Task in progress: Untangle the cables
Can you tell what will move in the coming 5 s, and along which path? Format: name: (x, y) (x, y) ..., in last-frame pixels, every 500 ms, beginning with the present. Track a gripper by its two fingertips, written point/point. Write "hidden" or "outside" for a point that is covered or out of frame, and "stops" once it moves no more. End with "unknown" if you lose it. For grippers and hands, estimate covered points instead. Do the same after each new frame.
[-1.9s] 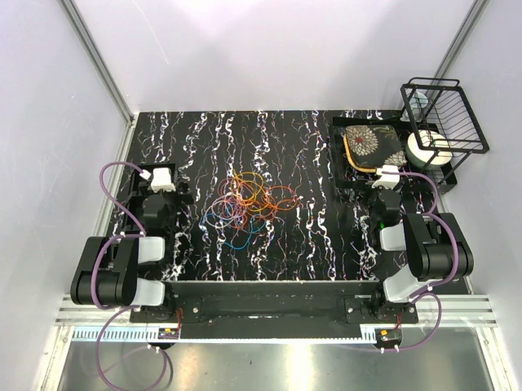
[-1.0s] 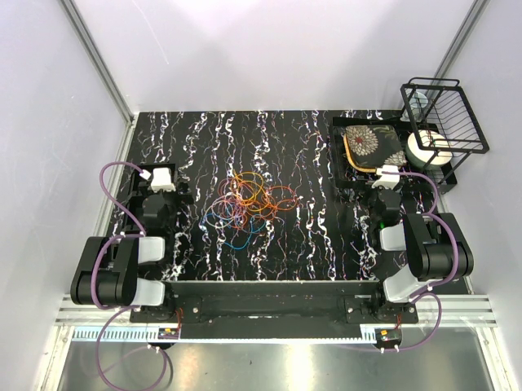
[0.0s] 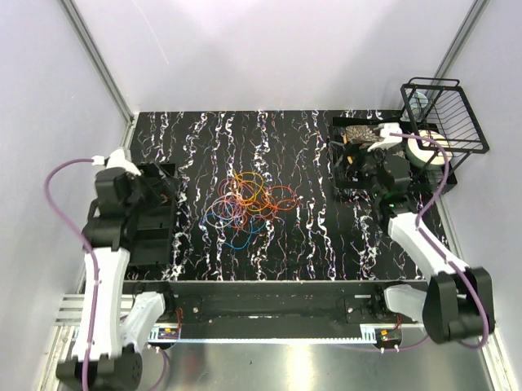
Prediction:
blue cable: (233, 222) (233, 222) (233, 222) (233, 222) (234, 222) (235, 222) (215, 171) (195, 122) (200, 176) (168, 159) (145, 155)
left gripper: (167, 201)/(179, 190) (194, 220)/(201, 208) (219, 222)/(226, 212) (226, 220)/(234, 210) (229, 217)/(235, 210) (231, 214)/(233, 211) (201, 172)/(203, 169) (172, 132)/(174, 129) (180, 163)/(182, 160) (145, 138)/(147, 136) (121, 125)/(123, 123)
right gripper: (329, 143)/(334, 168) (301, 159)/(315, 169) (300, 167)/(314, 176) (299, 169)/(314, 179) (299, 170)/(314, 180) stops

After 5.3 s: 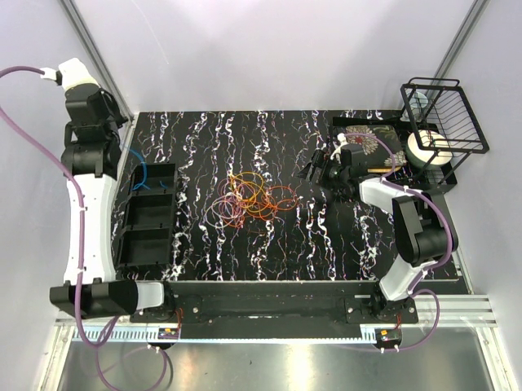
blue cable: (144, 172) (159, 170) (159, 176) (158, 176) (158, 177) (159, 178) (161, 179) (162, 179) (165, 178) stops
left gripper: (125, 135)/(127, 133) (132, 149)/(134, 148) (131, 163)/(134, 162) (131, 167)/(134, 165) (139, 167)/(142, 165) (146, 166)/(150, 165) (155, 169)/(161, 168) (159, 172)/(171, 168) (158, 157)/(171, 153) (168, 169)/(180, 163) (199, 206)/(210, 199)

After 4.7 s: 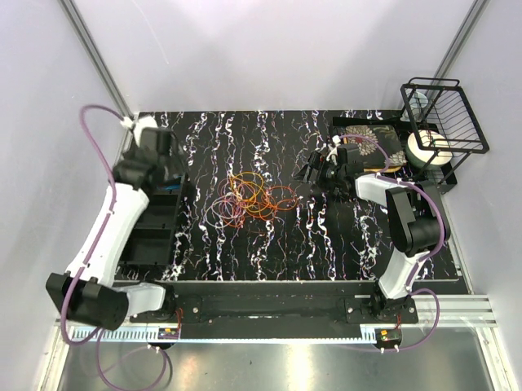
pink cable: (234, 204) (234, 204) (234, 204) (234, 204) (234, 204) (234, 204) (237, 183) (236, 161) (237, 173) (242, 194) (241, 205)
left gripper: (175, 182)/(186, 174) (210, 217)/(220, 209) (226, 229)/(236, 221) (231, 228)/(241, 221) (237, 228)/(247, 220) (240, 224)/(244, 220) (236, 192)/(238, 189) (224, 161)/(226, 159) (224, 172)/(226, 170) (233, 198)/(240, 194) (234, 219)/(245, 212)

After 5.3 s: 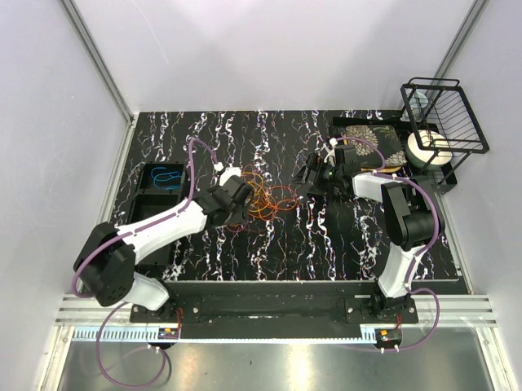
brown cable: (246, 213) (246, 212) (246, 210) (246, 208) (246, 208) (246, 207) (246, 207) (246, 207) (247, 208) (248, 209) (242, 203)
pink cable: (241, 207) (240, 206) (240, 205) (240, 203) (242, 198) (243, 194) (243, 194) (245, 194) (246, 197) stops
left gripper: (237, 223)/(248, 217) (242, 207)/(251, 201) (247, 190)/(253, 186) (251, 176)/(254, 174) (245, 176)/(248, 175) (239, 177)/(243, 177) (236, 185)/(239, 184) (246, 189)/(249, 188) (251, 191)/(254, 190) (253, 194)/(256, 193) (231, 180)/(234, 179)
right gripper: (291, 180)/(307, 188) (291, 180)/(305, 189) (290, 181)/(303, 190) (289, 181)/(301, 191) (289, 179)/(299, 191) (289, 178)/(297, 191) (285, 171)/(294, 180) (279, 174)/(286, 180) (270, 179)/(273, 184) (267, 184)/(270, 187) (273, 185)/(275, 186)

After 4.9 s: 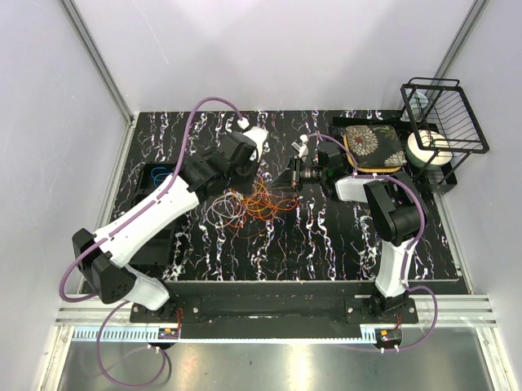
brown cable: (247, 208) (225, 188) (196, 168) (109, 119) (74, 86) (75, 82) (105, 71) (161, 64) (163, 76) (167, 83) (169, 86)
pink cable: (248, 200) (245, 202) (242, 204) (236, 205) (230, 204) (233, 211) stops
left gripper: (246, 191)/(250, 190) (177, 144)/(179, 141) (146, 134)/(148, 131) (65, 90)/(69, 90) (2, 29)/(2, 30) (0, 30)/(0, 29) (52, 28)/(53, 29) (147, 44)/(152, 46) (149, 57)/(154, 60) (155, 65)/(160, 69) (157, 70)/(161, 74)
right gripper: (270, 185)/(272, 187) (285, 183)/(286, 185) (286, 184)/(288, 186) (287, 186)/(289, 188) (286, 191)/(287, 194) (287, 193)/(291, 197) (281, 183)/(286, 194) (269, 177)/(276, 187) (245, 171)/(253, 183) (208, 190)/(219, 202) (194, 205)/(201, 215)

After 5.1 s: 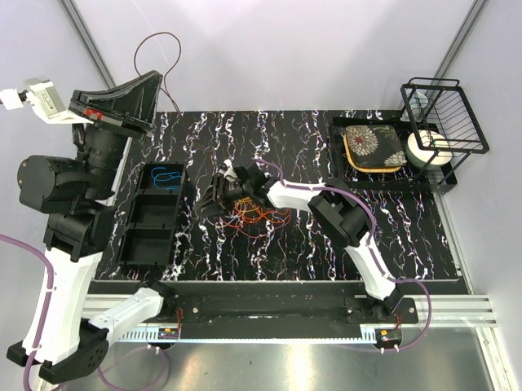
brown cable: (169, 86) (175, 91) (206, 157) (250, 214) (271, 241) (277, 248) (274, 247) (260, 220) (211, 117) (173, 179) (145, 213)
left gripper: (157, 71)/(162, 74) (162, 75)/(167, 78) (192, 151)/(196, 153) (245, 215)/(246, 194) (255, 221)/(261, 204) (259, 217)/(268, 206) (266, 213)/(272, 206) (257, 180)/(260, 178) (196, 108)/(198, 110) (159, 148)/(161, 145) (125, 194)/(127, 191)
right gripper: (193, 207)/(199, 217) (197, 213)/(200, 216) (249, 189)/(258, 200) (281, 173)/(293, 180) (290, 172)/(303, 179) (291, 177)/(303, 184) (290, 179)/(300, 188) (290, 179)/(299, 190) stops

